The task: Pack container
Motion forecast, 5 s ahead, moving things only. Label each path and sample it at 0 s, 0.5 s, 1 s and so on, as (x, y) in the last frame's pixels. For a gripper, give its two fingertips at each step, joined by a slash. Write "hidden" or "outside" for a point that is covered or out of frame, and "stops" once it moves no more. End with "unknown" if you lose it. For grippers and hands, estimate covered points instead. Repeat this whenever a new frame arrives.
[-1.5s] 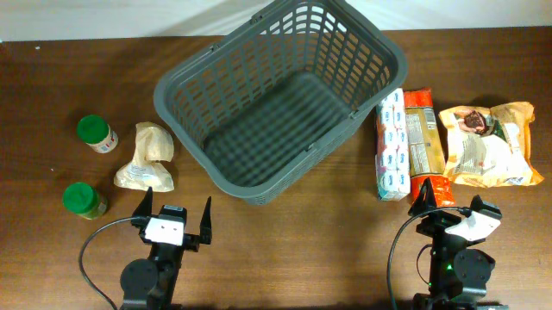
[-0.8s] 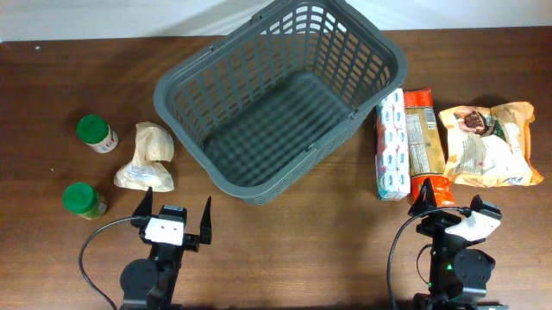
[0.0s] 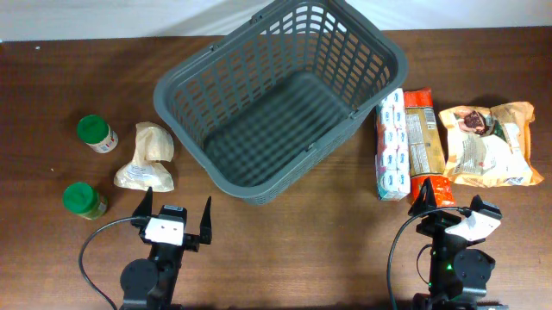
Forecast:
gray plastic basket: (281, 100) (281, 100) (281, 100) (281, 100) (281, 100) (281, 100) (284, 95) (289, 87) (296, 85) stops
robot's left gripper: (158, 190)/(205, 197) (159, 190)/(205, 197) (173, 190)/(218, 203) (130, 115)/(188, 120) (211, 142)/(226, 148) (281, 203)/(281, 203) (280, 191)/(280, 191) (244, 166)/(244, 166) (206, 167)/(217, 172) (64, 169)/(127, 155) (62, 173)/(124, 158)
robot's right gripper: (429, 181)/(471, 195) (429, 181)/(471, 195) (403, 192)/(444, 197) (434, 169)/(494, 163) (430, 118)/(441, 120) (377, 83)/(377, 83) (366, 91)/(366, 91) (375, 111)/(375, 111) (398, 89)/(398, 89) (427, 76)/(427, 76) (421, 77)/(421, 77)

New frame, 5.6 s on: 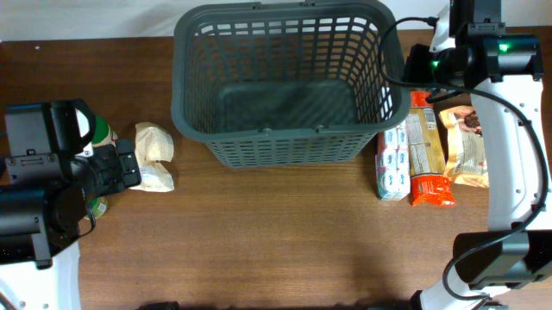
yellow-orange food pouch: (490, 145) (490, 145) (489, 145) (488, 146) (489, 145) (417, 39) (332, 59) (321, 70) (329, 74) (326, 102) (326, 102)
robot's right gripper: (408, 76)/(408, 76) (472, 95)/(503, 111) (480, 137)/(526, 145) (470, 157)/(502, 161) (480, 155)/(487, 157) (428, 32)/(438, 31) (325, 83)/(330, 79) (322, 93)/(336, 85) (373, 33)/(418, 15) (449, 24)/(514, 19) (430, 112)/(461, 124)

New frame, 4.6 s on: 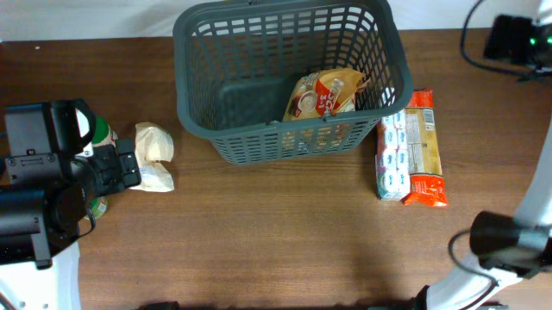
long pasta packet with red ends: (423, 148) (423, 148) (422, 146) (378, 118) (327, 86) (280, 59) (278, 86) stops
tissue multipack: (392, 144) (392, 144) (392, 144) (391, 144) (391, 144) (391, 144) hidden (391, 144) (390, 144) (387, 145) (404, 128)
robot's right gripper: (488, 44)/(540, 53) (418, 121)/(448, 132) (413, 147)/(424, 150) (446, 88)/(448, 89) (346, 29)/(346, 28) (289, 68)/(289, 68) (303, 71)/(316, 47) (478, 16)/(525, 20) (408, 108)/(436, 121) (378, 140)/(396, 147) (407, 122)/(408, 123)

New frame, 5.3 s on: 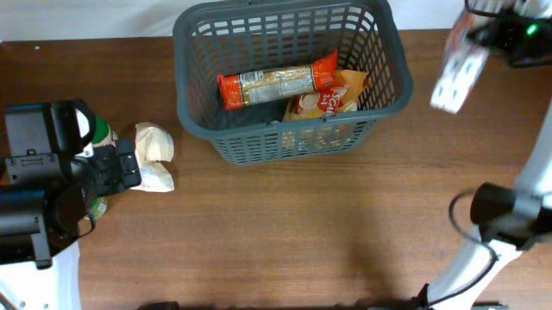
tissue multipack: (465, 52) (315, 31) (293, 54) (300, 66) (291, 84) (272, 105) stops
robot's left gripper: (62, 174)/(125, 158) (62, 174)/(125, 158) (62, 174)/(125, 158) (62, 174)/(125, 158) (62, 174)/(125, 158) (62, 174)/(125, 158) (57, 174)/(121, 158) (61, 164)/(123, 148) (61, 141)/(120, 125) (123, 152)/(154, 152) (135, 154)/(154, 155)
robot's right gripper: (474, 31)/(475, 31) (321, 35)/(321, 35) (302, 53)/(302, 52) (306, 68)/(307, 68) (299, 86)/(321, 51) (359, 10)/outside (518, 38)/outside (506, 52)/(550, 74) stops

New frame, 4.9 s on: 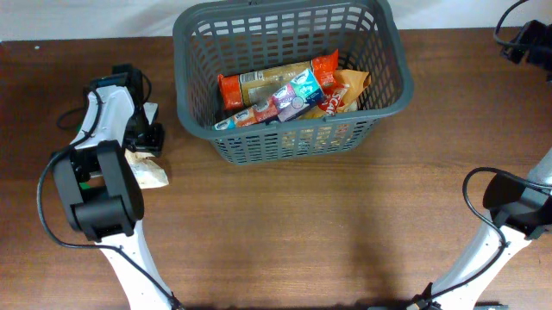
cream plastic bag: (143, 158) (142, 148) (138, 90) (214, 90) (291, 91) (336, 91) stops
green-lidded jar with white label: hidden hidden (97, 134) (97, 134) (97, 134) (97, 134) (97, 134) (97, 134) (97, 134) (99, 135) (85, 112)
robot's left gripper: (132, 153)/(156, 155) (150, 161)/(150, 161) (127, 36)/(127, 36) (298, 29)/(298, 29) (328, 57)/(333, 103) (93, 24)/(158, 36) (50, 128)/(95, 109) (77, 136)/(115, 121) (85, 141)/(121, 127) (98, 143)/(118, 135) (90, 135)/(110, 127)

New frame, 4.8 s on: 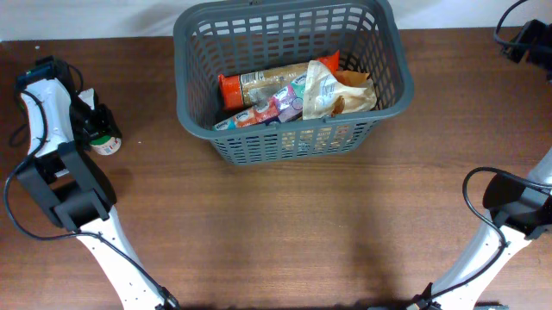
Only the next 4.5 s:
green-lidded jar with white label: (101, 137) (62, 75) (193, 6) hidden (226, 110) stops
robot's left gripper: (98, 145)/(118, 137) (55, 78)/(80, 70) outside/(208, 18) (243, 63)/(253, 84) (220, 58)/(246, 93) (25, 59)/(89, 59) (63, 172)/(101, 155) (69, 194)/(103, 177) (73, 198)/(106, 181) (69, 200)/(102, 184)

